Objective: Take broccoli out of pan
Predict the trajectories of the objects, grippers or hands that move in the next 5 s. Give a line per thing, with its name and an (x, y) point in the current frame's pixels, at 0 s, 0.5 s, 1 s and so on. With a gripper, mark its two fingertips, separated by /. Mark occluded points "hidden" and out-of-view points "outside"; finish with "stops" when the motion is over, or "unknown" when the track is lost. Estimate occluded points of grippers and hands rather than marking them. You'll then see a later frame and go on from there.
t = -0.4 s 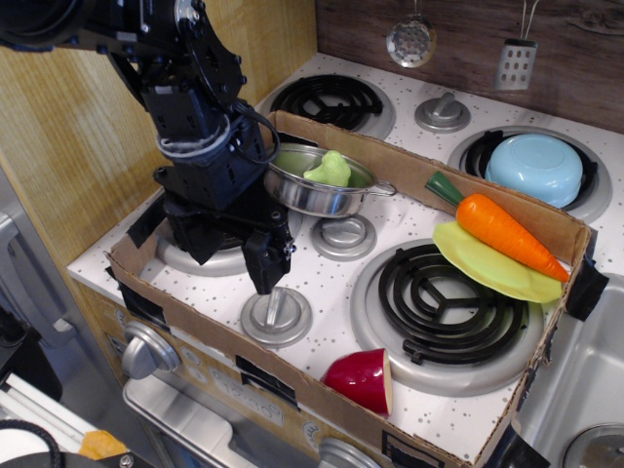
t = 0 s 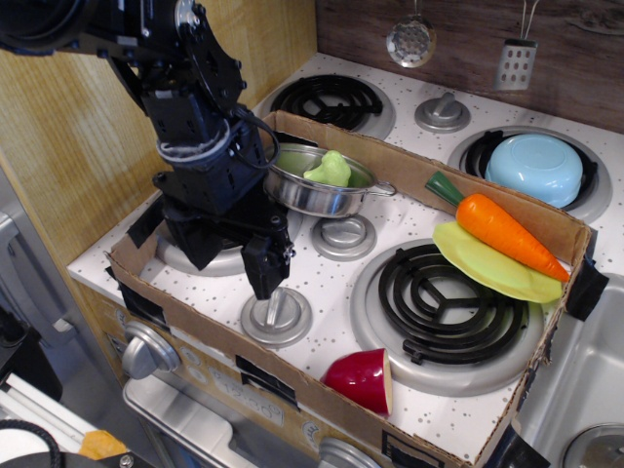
green toy broccoli: (330, 172) (330, 172) (330, 172) (330, 172) (330, 172) (330, 172) (330, 172) (325, 165) (326, 133) (353, 131) (327, 188)
black robot gripper: (200, 269)/(263, 298) (224, 212)/(286, 239) (249, 154)/(308, 181) (277, 116)/(333, 140) (292, 140)/(342, 163) (295, 167)/(345, 185) (300, 187)/(347, 199) (300, 179)/(339, 191) (295, 140)/(340, 158) (314, 134)/(373, 157) (288, 195)/(350, 216)

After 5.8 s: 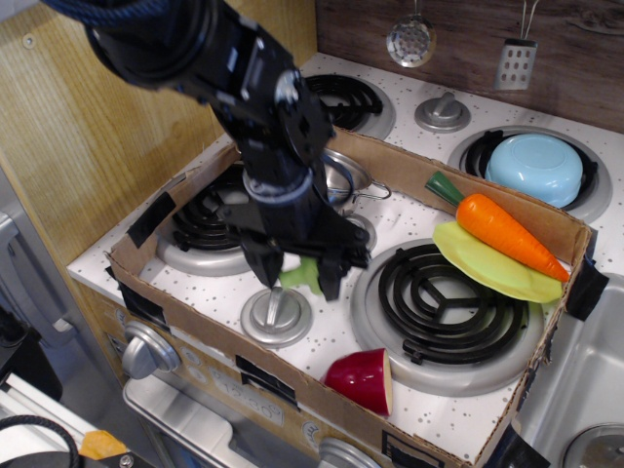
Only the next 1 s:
green toy broccoli: (306, 274) (319, 315) (321, 326)
black robot gripper: (270, 288)/(331, 300) (277, 301)/(349, 319) (278, 244)/(360, 265)

